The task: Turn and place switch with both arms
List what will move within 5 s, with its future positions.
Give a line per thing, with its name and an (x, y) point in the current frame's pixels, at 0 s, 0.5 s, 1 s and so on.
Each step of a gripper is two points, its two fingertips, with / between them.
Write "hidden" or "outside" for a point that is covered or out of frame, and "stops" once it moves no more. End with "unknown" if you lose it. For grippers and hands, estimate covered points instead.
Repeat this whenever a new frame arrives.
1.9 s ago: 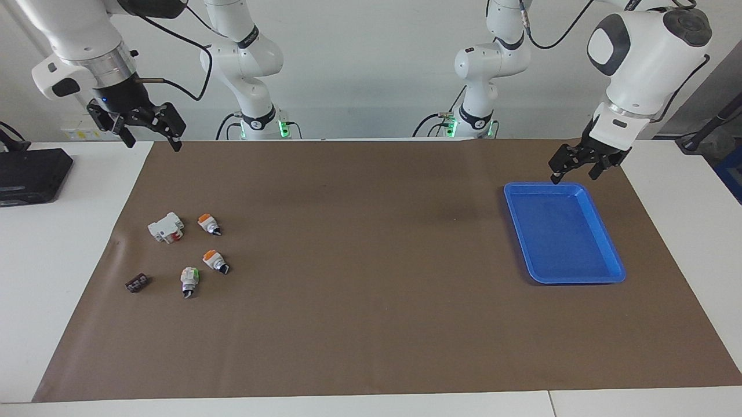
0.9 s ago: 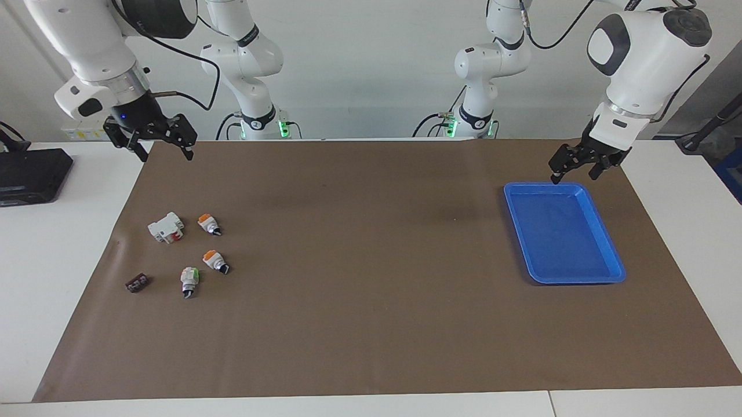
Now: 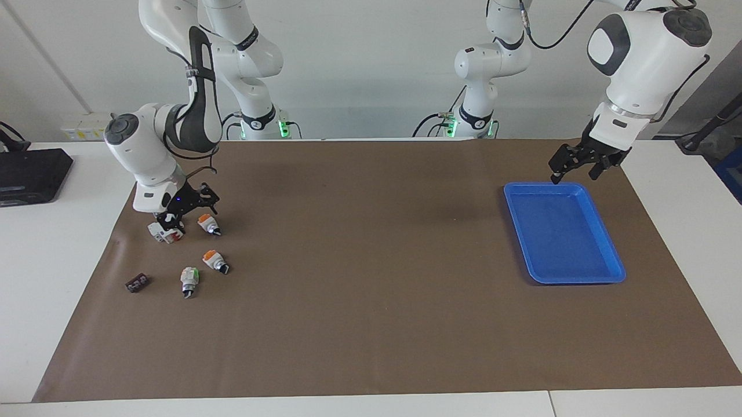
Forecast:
white switch with orange cap: (210, 224) (210, 224) (210, 224) (210, 223) (230, 214) (309, 198) (389, 172) (412, 164) stops
robot's left gripper: (556, 181)/(592, 177) (556, 181)/(592, 177) (556, 181)/(592, 177) (556, 181)/(592, 177) (556, 181)/(592, 177) (556, 181)/(592, 177) (554, 182)/(589, 178) (526, 186)/(554, 186) (480, 178)/(493, 183) (451, 177)/(458, 180) (444, 169)/(448, 169)
robot's right gripper: (186, 232)/(215, 214) (195, 238)/(221, 219) (197, 234)/(217, 219) (206, 230)/(217, 222) (219, 224)/(229, 213) (301, 209)/(307, 196) (382, 183)/(387, 172) (404, 176)/(408, 165) stops

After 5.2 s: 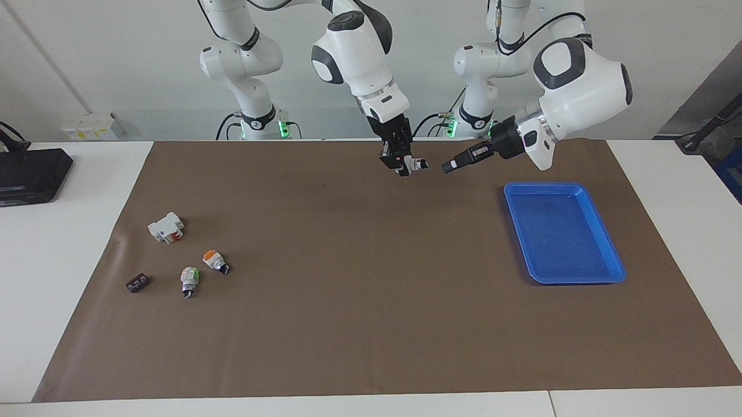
robot's left gripper: (445, 169)/(448, 168) (443, 174)/(444, 172) (443, 178)/(444, 174) (439, 175)/(439, 168) (456, 173)/(456, 163) (436, 167)/(437, 154) (441, 169)/(440, 157) (447, 176)/(445, 166) (435, 175)/(434, 165) (428, 171)/(428, 163) (428, 169)/(428, 165)

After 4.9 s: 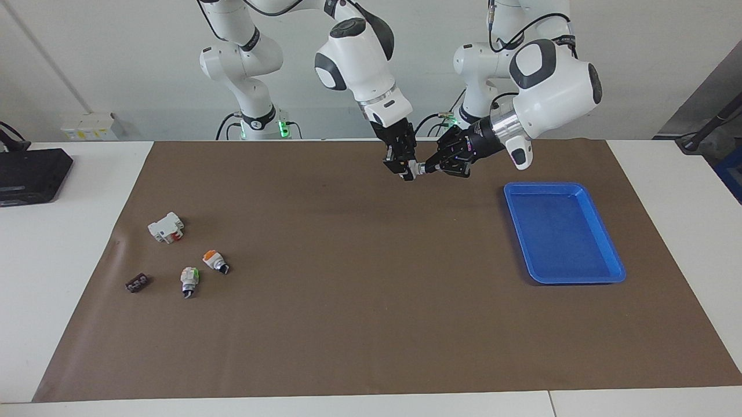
white switch with orange cap: (416, 169) (416, 169) (415, 170) (410, 173) (410, 173) (410, 173) (407, 173) (402, 174) (414, 178) (461, 189) (517, 202)
robot's left gripper: (428, 169)/(428, 165) (428, 169)/(428, 165) (428, 169)/(429, 165) (422, 171)/(424, 170) (422, 171)/(425, 171) (422, 171)/(425, 171) (422, 171)/(425, 171) (413, 168)/(416, 169) (422, 173)/(425, 173) (475, 189)/(478, 189) (533, 197)/(537, 196)
robot's right gripper: (411, 180)/(415, 169) (411, 180)/(415, 170) (410, 180)/(415, 170) (406, 184)/(410, 173) (405, 184)/(410, 174) (405, 184)/(410, 174) (405, 184)/(410, 174) (410, 181)/(419, 160) (393, 189)/(406, 165) (324, 192)/(348, 169) (230, 209)/(269, 192)

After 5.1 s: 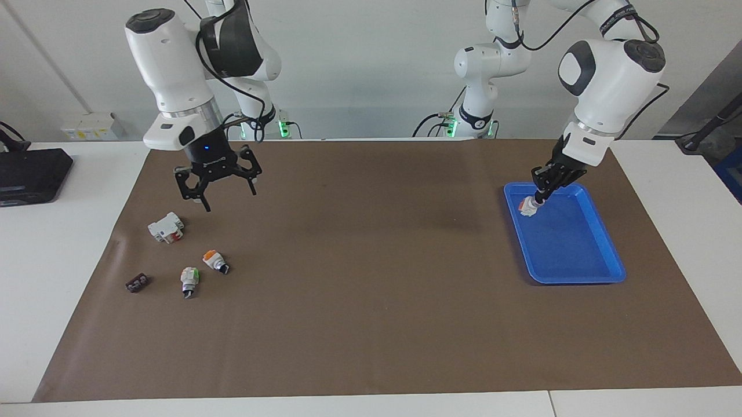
white switch with orange cap: (530, 205) (555, 221) (568, 227) (566, 227) (571, 225) (580, 222) stops
robot's left gripper: (540, 198)/(544, 198) (565, 216)/(568, 215) (573, 221)/(577, 220) (574, 220)/(577, 220) (583, 217)/(587, 217) (588, 216)/(591, 215) (591, 215)/(595, 214) (586, 215)/(600, 213) (593, 217)/(615, 215) (587, 211)/(616, 211) (561, 175)/(600, 175)
robot's right gripper: (211, 210)/(253, 195) (178, 183)/(221, 182) (132, 141)/(175, 145) (146, 152)/(188, 156) stops

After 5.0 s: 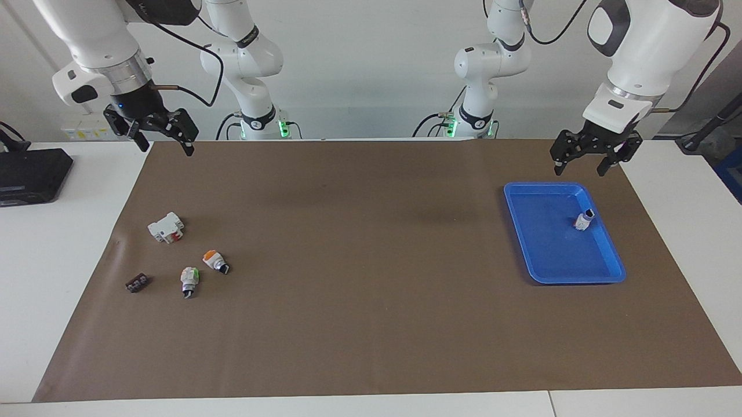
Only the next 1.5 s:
robot's left gripper: (560, 173)/(600, 173) (539, 148)/(581, 148) (552, 144)/(593, 143) (558, 144)/(597, 143)

